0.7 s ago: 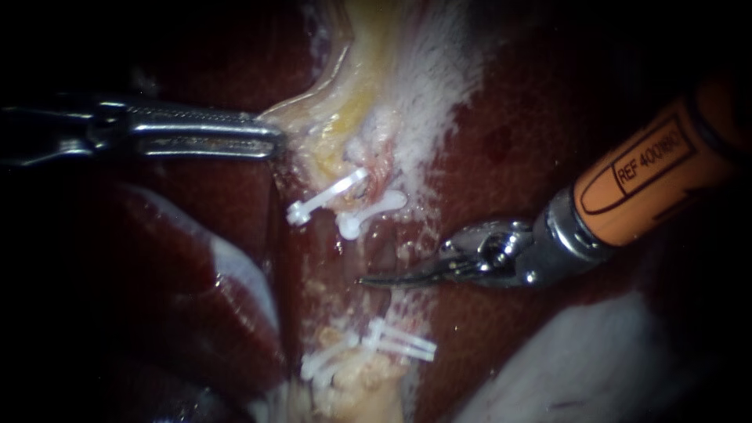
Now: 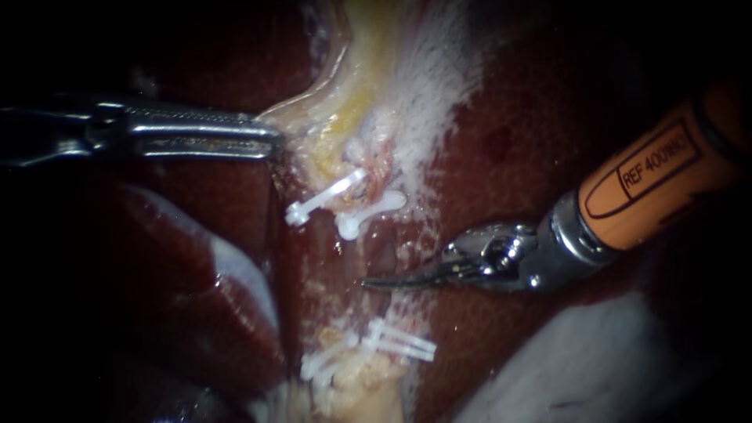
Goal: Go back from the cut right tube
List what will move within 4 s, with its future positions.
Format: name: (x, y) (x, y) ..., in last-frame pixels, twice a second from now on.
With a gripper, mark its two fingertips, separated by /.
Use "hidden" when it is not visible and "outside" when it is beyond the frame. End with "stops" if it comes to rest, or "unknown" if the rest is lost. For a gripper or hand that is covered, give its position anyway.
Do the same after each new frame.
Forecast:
gallbladder with clipped tube ends: (343, 113) (343, 113) (343, 113) (343, 113) (343, 113) (344, 113) (351, 113) (361, 113) (363, 114)
left gripper: (278, 134)/(278, 152) (278, 135)/(278, 152) (278, 135)/(278, 153) (278, 137)/(278, 154) (278, 137)/(278, 155) (280, 138)/(280, 156) (299, 155)/(298, 171) (327, 179)/(325, 194) (334, 186)/(331, 200)
right gripper (scissors): (361, 283)/(362, 286) (368, 280)/(371, 293) (375, 277)/(380, 301) (414, 246)/(435, 301) (463, 210)/(492, 272) (468, 207)/(500, 274) stops

